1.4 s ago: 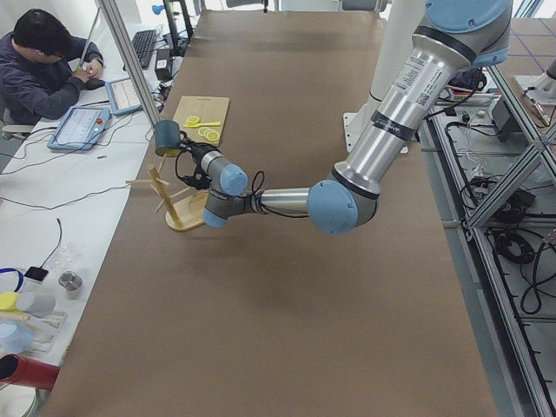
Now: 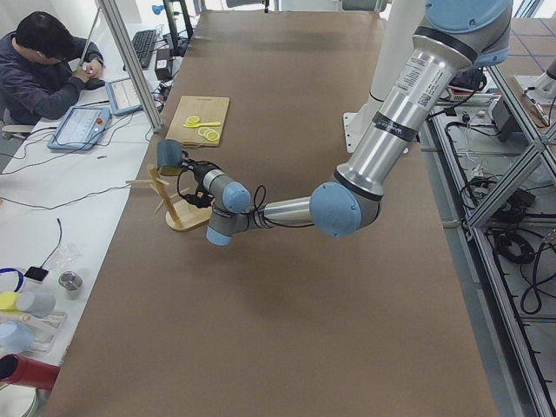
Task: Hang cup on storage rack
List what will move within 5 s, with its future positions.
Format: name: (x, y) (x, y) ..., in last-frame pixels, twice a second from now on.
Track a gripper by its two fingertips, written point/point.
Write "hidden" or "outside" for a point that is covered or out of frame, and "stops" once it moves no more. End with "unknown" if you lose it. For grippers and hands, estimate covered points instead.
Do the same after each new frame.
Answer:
robot's left gripper: (187, 159)/(186, 159) (184, 164)/(183, 164) (194, 166)/(180, 159) (212, 159)/(195, 147) (225, 153)/(218, 131) (224, 172)/(232, 149) (211, 195)/(227, 176) (191, 225)/(212, 211) (169, 261)/(196, 250) (147, 288)/(179, 280) (141, 307)/(174, 292)

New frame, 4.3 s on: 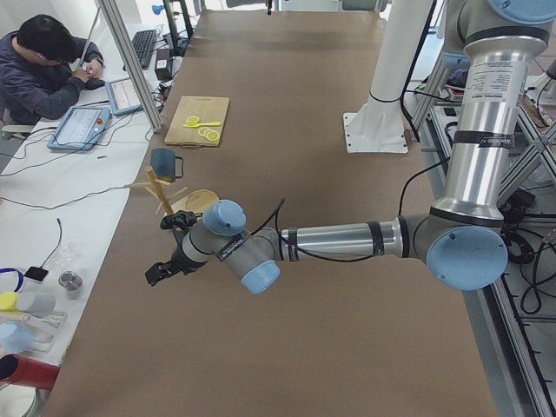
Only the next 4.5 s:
robot's left gripper: (153, 282)/(183, 273) (143, 301)/(176, 289) (156, 305)/(182, 282) (193, 297)/(203, 266) (219, 311)/(225, 278) (232, 320)/(237, 287) (229, 309)/(235, 277) (228, 300)/(236, 269) stops

